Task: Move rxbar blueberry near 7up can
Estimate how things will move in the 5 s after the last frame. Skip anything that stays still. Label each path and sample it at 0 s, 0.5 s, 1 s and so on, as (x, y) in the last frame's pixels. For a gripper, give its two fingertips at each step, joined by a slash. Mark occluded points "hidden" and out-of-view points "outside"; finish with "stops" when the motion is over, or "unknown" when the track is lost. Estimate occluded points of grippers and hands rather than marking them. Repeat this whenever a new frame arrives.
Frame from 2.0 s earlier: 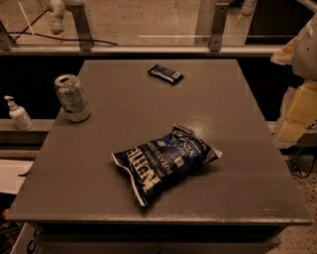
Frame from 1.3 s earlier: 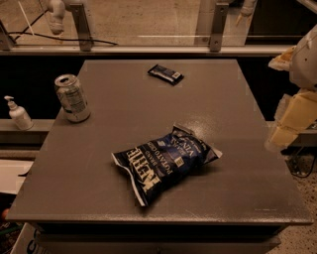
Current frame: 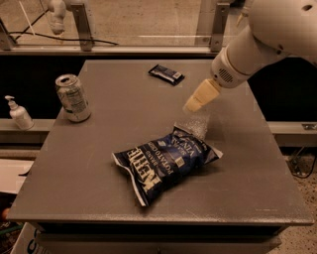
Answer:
dark blue rxbar blueberry: (166, 74) (166, 74) (166, 74) (166, 74) (166, 74) (166, 74) (166, 74) (166, 73) (166, 71) (166, 68) (160, 72)
robot gripper: (187, 110)/(216, 62) (174, 95)/(208, 53) (172, 97)/(206, 55) (161, 91)/(194, 57) (153, 88)/(183, 59) (150, 88)/(177, 61) (151, 92)/(177, 64) (156, 85)/(175, 64) (160, 79)/(173, 64) (164, 74)/(171, 64) (161, 77)/(166, 68)

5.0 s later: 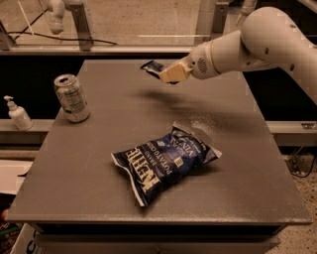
dark blue rxbar blueberry: (160, 72) (144, 86) (132, 93) (127, 94) (116, 98) (111, 108) (109, 117) (102, 124) (96, 126) stops
silver 7up can: (72, 98) (72, 98) (72, 98) (72, 98) (72, 98) (72, 98) (72, 98) (71, 98) (66, 97) stops
robot gripper: (161, 77)/(166, 68) (147, 91)/(153, 81) (136, 98)/(142, 87) (130, 99)/(136, 88) (119, 105)/(125, 91) (113, 114)/(119, 99) (110, 124)/(115, 108) (103, 130)/(109, 114) (97, 133)/(103, 117) (97, 133)/(103, 117) (94, 136)/(102, 116)

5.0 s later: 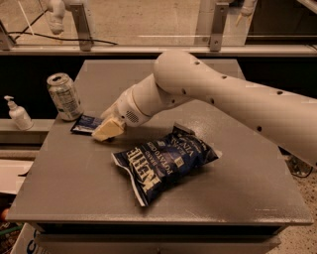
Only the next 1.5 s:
robot gripper: (94, 136)/(102, 116) (93, 148)/(113, 103) (98, 146)/(121, 96) (112, 131)/(136, 83)

